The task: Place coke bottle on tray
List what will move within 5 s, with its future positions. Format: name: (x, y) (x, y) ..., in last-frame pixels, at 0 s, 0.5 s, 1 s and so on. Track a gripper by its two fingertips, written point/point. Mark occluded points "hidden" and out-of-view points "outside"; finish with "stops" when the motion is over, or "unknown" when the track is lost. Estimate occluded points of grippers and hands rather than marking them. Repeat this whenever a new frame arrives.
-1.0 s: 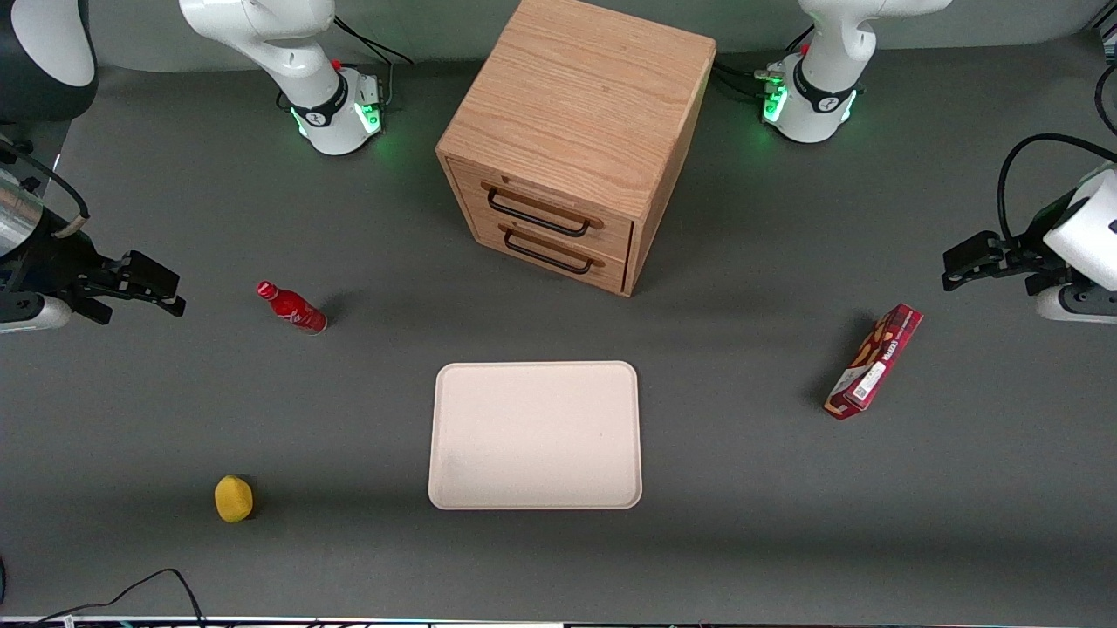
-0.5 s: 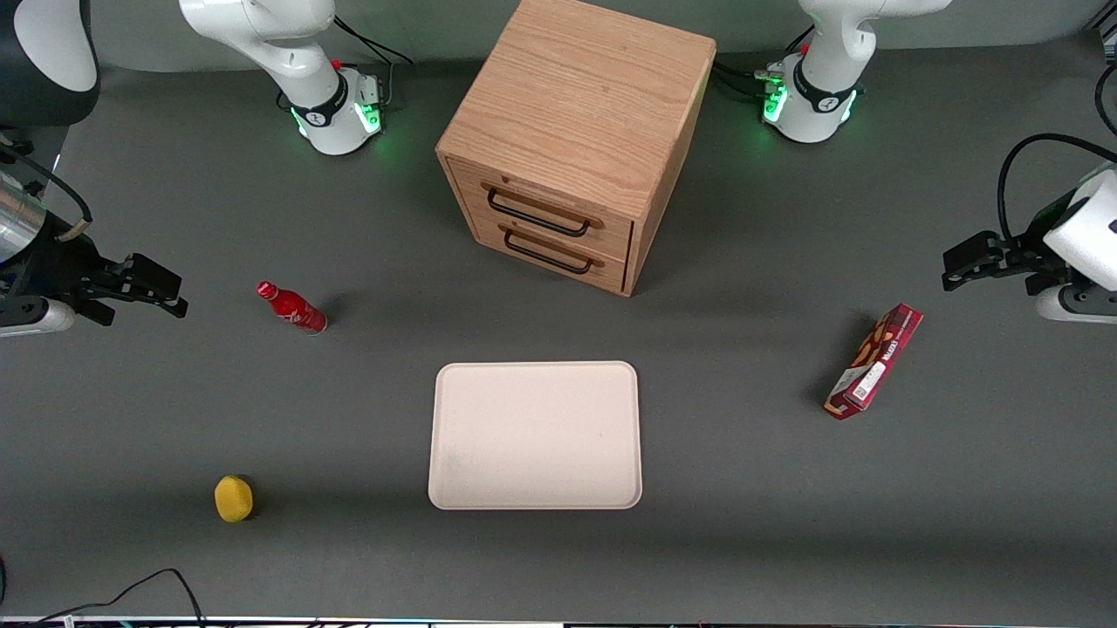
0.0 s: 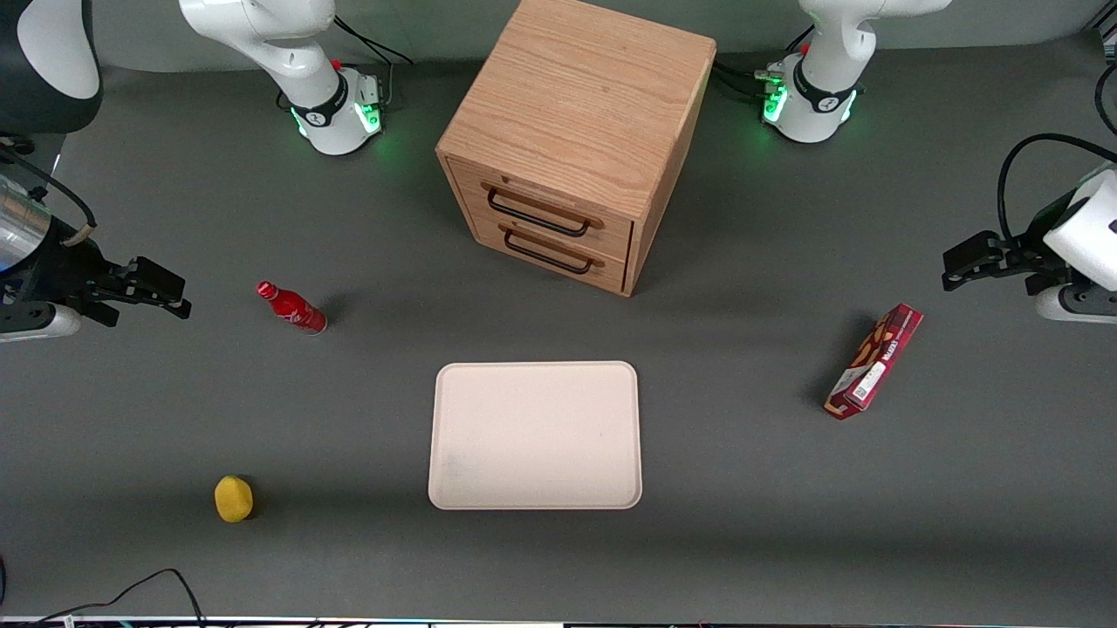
red coke bottle: (293, 307) (293, 307) (293, 307) (293, 307) (293, 307) (293, 307) (295, 306) (309, 315) (340, 345) (423, 394) (442, 452)
gripper: (121, 320)/(187, 313) (127, 322)/(193, 314) (167, 325)/(227, 318) (238, 322)/(280, 317) (242, 317)/(277, 311) (251, 310)/(283, 304) (264, 305)/(290, 300) (277, 305)/(292, 302) (303, 339)/(320, 336) (397, 393)/(415, 392) (415, 449)/(433, 448)

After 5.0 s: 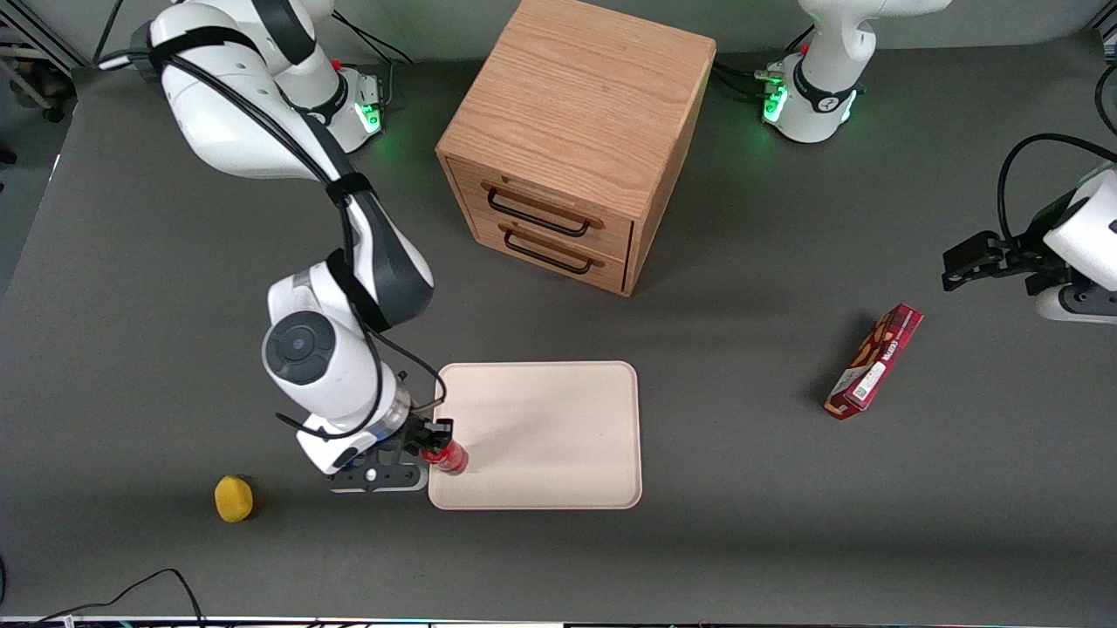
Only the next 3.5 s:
gripper: (418, 450)/(436, 449) (423, 459)/(440, 458) (410, 457)/(457, 456) (383, 447)/(442, 446) (298, 392)/(364, 392) (148, 323)/(218, 322) (26, 256)/(101, 256) (32, 256)/(106, 255)

